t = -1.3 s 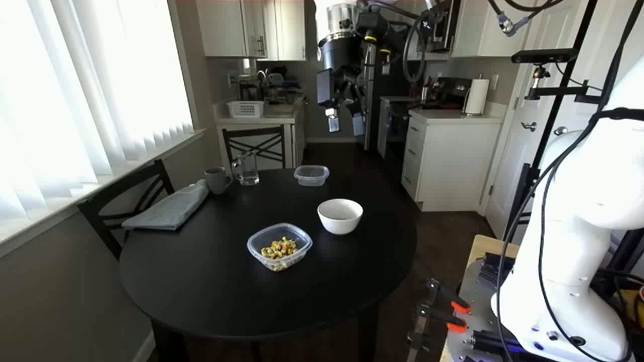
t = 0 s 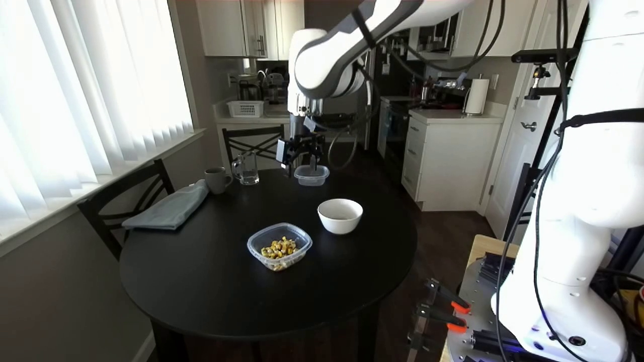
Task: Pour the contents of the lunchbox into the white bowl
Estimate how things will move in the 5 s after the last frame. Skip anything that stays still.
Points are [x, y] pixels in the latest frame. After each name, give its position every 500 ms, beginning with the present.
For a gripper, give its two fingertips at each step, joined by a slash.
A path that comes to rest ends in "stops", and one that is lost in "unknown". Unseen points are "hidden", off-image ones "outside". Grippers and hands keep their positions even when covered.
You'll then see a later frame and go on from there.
clear plastic lunchbox: [280, 247] [280, 247] [280, 247] [280, 247] [279, 246] [278, 242] [276, 237] [278, 229] [287, 211] [296, 194] [319, 183]
yellow popcorn pieces: [279, 251] [279, 251] [279, 251] [279, 251] [279, 250] [278, 246] [277, 242] [279, 234] [287, 218] [295, 202] [319, 190]
robot gripper: [290, 176]/[313, 173] [288, 204]/[310, 200] [287, 228]/[308, 222] [292, 236]/[307, 229] [297, 236]/[305, 233] [294, 229]/[300, 226] [292, 222]/[296, 220] [293, 212]/[296, 210] [303, 195]/[306, 193] [313, 179]/[316, 177] [333, 166]/[336, 164]

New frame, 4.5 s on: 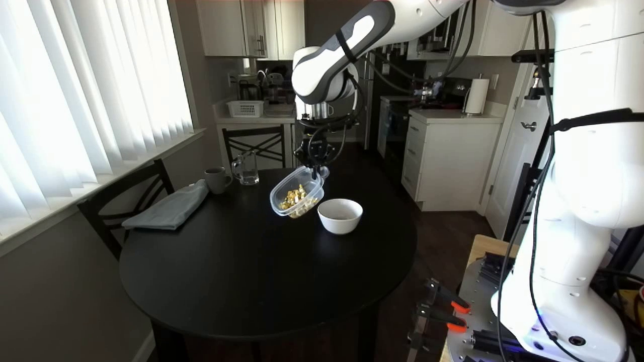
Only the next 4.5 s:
clear plastic lunchbox: [297, 193] [321, 182] [343, 172] [346, 170] [349, 167] [358, 167] [371, 169] [367, 166] [357, 155] [353, 157]
yellow popcorn pieces: [296, 201] [321, 189] [343, 178] [346, 178] [348, 177] [357, 178] [371, 179] [368, 176] [348, 183] [339, 207]
robot gripper: [314, 178]/[317, 176] [334, 166]/[337, 164] [353, 155]/[356, 153] [355, 152]/[358, 150] [358, 150]/[361, 148] [365, 149]/[368, 147] [375, 151]/[378, 149] [369, 146]/[372, 144] [356, 136]/[359, 134] [350, 139]/[353, 137]

